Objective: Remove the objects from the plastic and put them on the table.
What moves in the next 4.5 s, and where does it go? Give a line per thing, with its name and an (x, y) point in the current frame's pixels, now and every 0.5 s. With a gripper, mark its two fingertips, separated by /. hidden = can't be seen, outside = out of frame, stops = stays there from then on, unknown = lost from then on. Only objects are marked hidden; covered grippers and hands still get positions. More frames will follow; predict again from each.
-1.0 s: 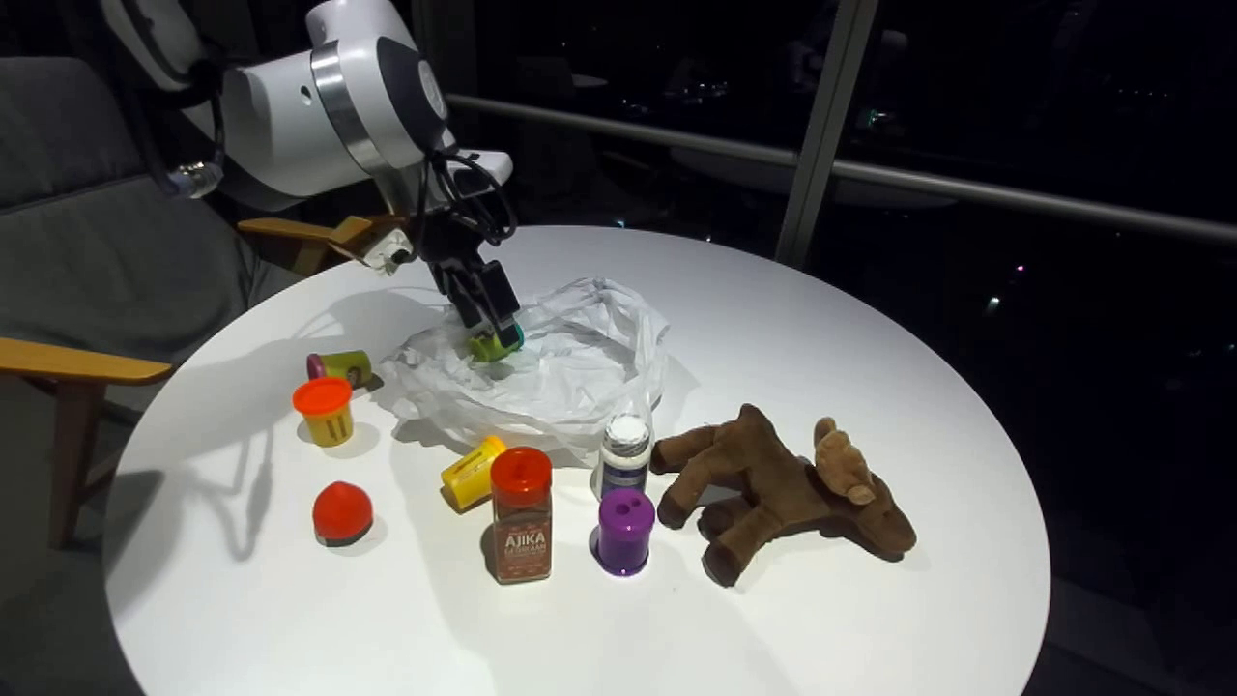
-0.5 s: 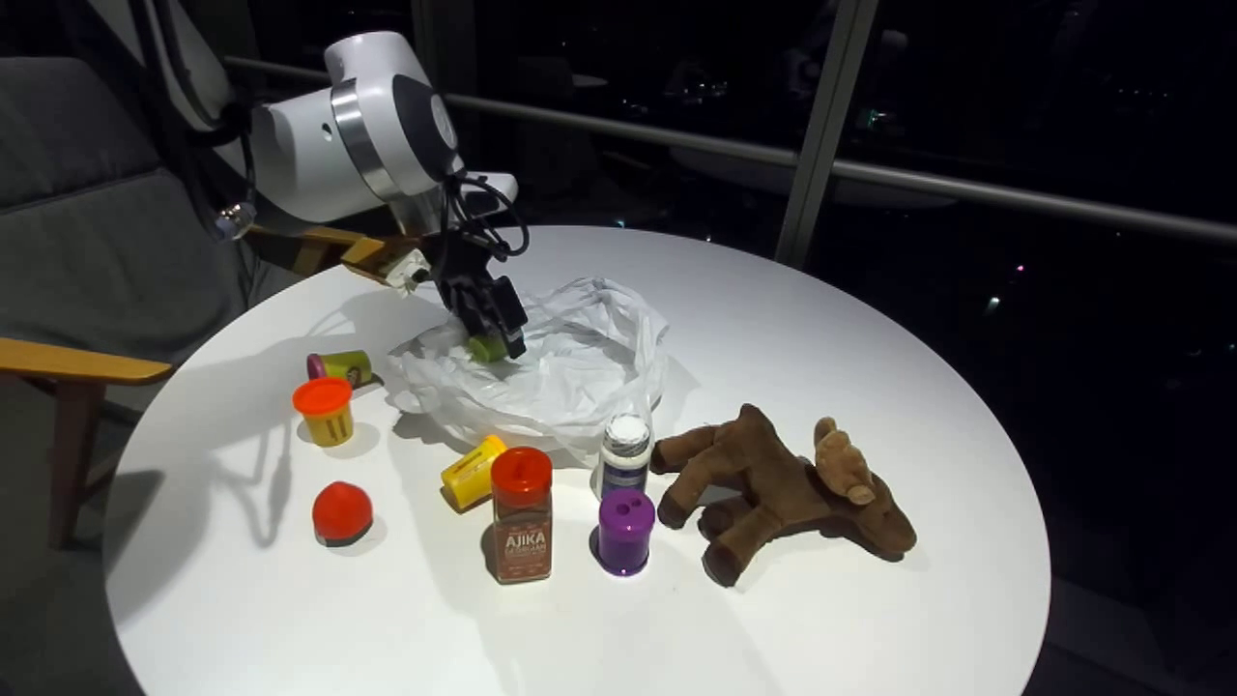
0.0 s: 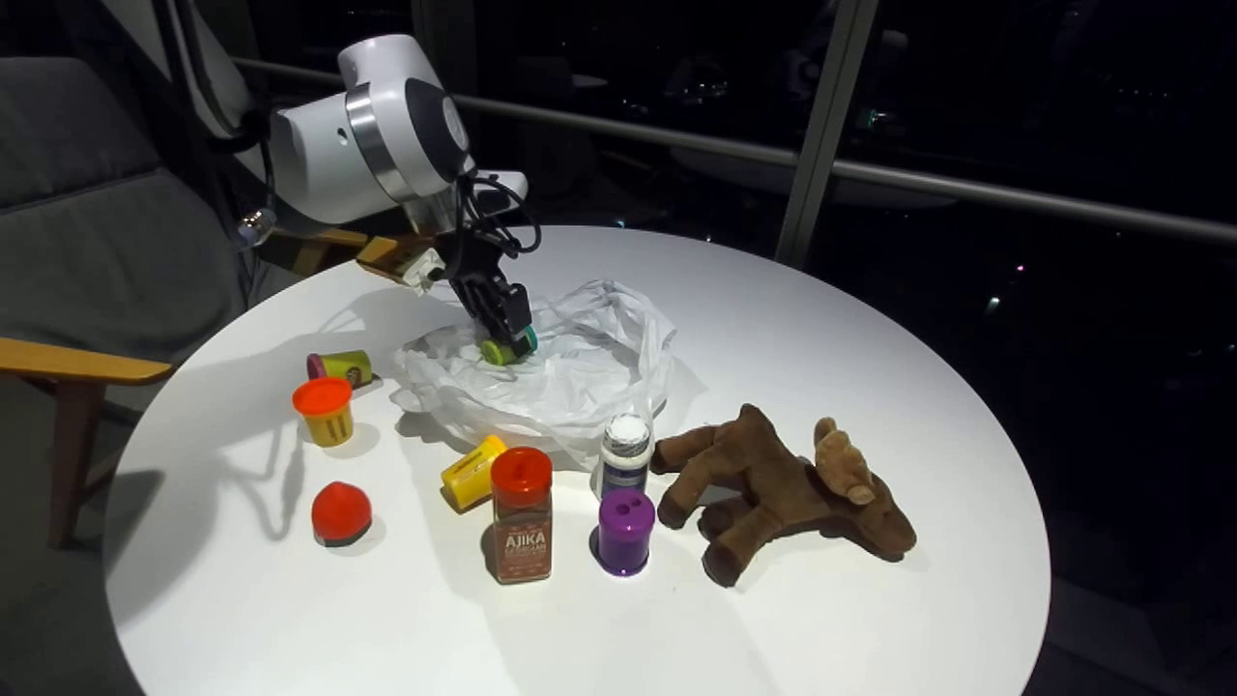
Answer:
green tub with teal lid: (508, 344) (479, 330) (450, 315) (415, 318) (344, 394) (276, 457) (270, 465) (297, 461) (310, 464) (313, 468)
gripper: (522, 351)/(503, 344) (549, 340)/(532, 334) (495, 316)/(480, 308) (436, 318)/(424, 309) (355, 413)/(347, 397) (286, 470)/(278, 449) (286, 482)/(275, 459) (325, 449)/(305, 401) (353, 353)/(318, 320) (338, 233)/(293, 213)

